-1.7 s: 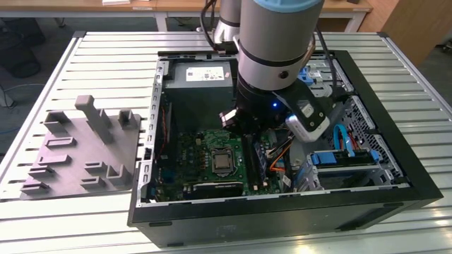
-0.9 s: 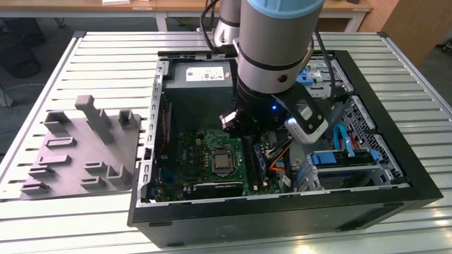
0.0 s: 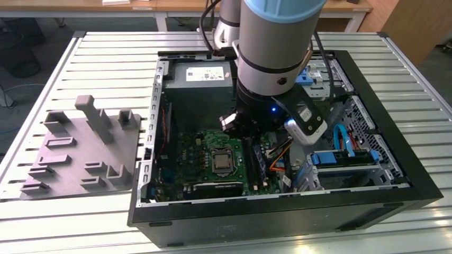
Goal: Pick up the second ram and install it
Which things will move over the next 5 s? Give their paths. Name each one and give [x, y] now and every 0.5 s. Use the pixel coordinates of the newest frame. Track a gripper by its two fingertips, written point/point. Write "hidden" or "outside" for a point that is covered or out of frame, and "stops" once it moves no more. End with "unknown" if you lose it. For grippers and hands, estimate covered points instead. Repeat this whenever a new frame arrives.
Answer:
gripper: [256, 143]/[254, 144] [256, 143]/[254, 144] [256, 144]/[254, 145] [256, 146]/[255, 146] [257, 148]/[255, 148] [256, 149]/[255, 149] [255, 151]/[253, 151] [254, 152]/[253, 152] stops

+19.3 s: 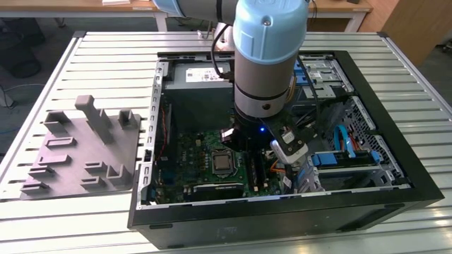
gripper: [255, 157]/[254, 157] [256, 157]/[254, 157] [256, 157]/[254, 158] [256, 158]/[254, 158] [256, 158]/[254, 158] [258, 158]/[253, 158] [258, 155]/[253, 156] [260, 150]/[254, 150] [258, 144]/[258, 144] stops

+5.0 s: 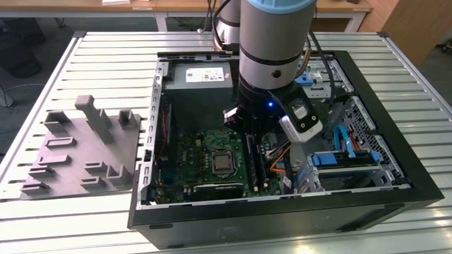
gripper: [259, 143]/[259, 143] [259, 143]/[259, 143] [257, 138]/[257, 138] [255, 132]/[255, 132] [254, 129]/[253, 129] [251, 131]/[251, 131] stops

